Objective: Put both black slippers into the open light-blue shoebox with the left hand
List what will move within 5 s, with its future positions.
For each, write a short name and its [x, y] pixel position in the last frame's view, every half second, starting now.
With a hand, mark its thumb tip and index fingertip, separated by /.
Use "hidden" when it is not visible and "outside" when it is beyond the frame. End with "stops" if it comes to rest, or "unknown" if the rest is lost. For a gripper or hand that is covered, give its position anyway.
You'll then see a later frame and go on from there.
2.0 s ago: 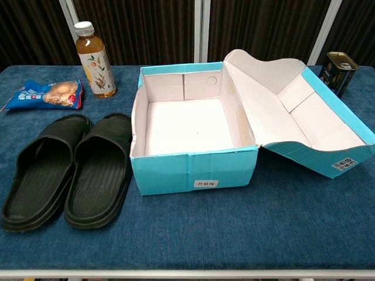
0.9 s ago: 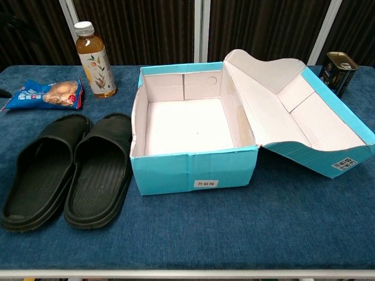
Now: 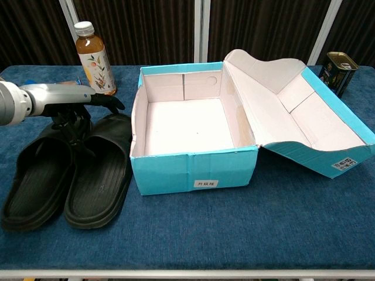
black slipper: [100, 172] [94, 179] [79, 146] [124, 84] [178, 73] [207, 90] [219, 110] [221, 123] [217, 121] stops
five-fingered robot hand: [95, 156]/[118, 114] [97, 153]/[121, 128] [81, 117]/[100, 87] [120, 55]/[127, 29] [167, 47]/[171, 23] [190, 69]/[194, 41] [203, 91]/[206, 64] [206, 107]/[210, 80] [206, 100]/[207, 49] [183, 94]/[193, 28] [94, 95]/[112, 32]

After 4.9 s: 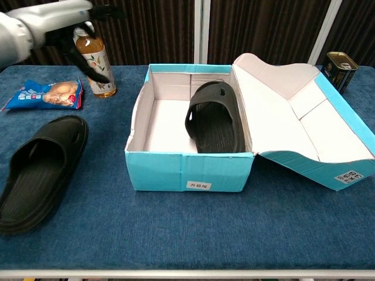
black slipper: [216, 124] [216, 124] [216, 124] [216, 124] [216, 124] [216, 124] [216, 124] [217, 128] [221, 130] stops
black slipper: [39, 175] [39, 175] [36, 175] [43, 150] [108, 78] [162, 81] [171, 101] [172, 121] [174, 125] stops
light-blue shoebox: [243, 126] [243, 126] [243, 126] [243, 126] [243, 126] [243, 126] [243, 127] [243, 130] [247, 133] stops
five-fingered robot hand: [109, 81]/[124, 15] [33, 151]/[61, 100] [37, 142]/[58, 112] [47, 111]/[60, 95] [98, 38]/[105, 22] [154, 45]/[157, 26] [163, 70]/[165, 50] [164, 95]/[165, 77] [163, 107]/[164, 73] [160, 98]/[172, 67] [167, 102]/[187, 82]

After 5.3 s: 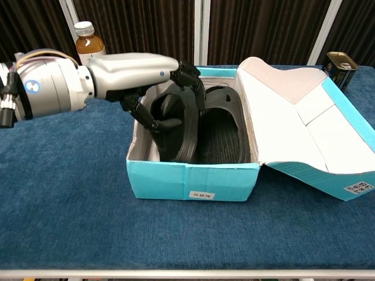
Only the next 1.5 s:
five-fingered robot hand: [181, 122]/[202, 109] [176, 148]/[193, 138] [165, 95]/[185, 74] outside

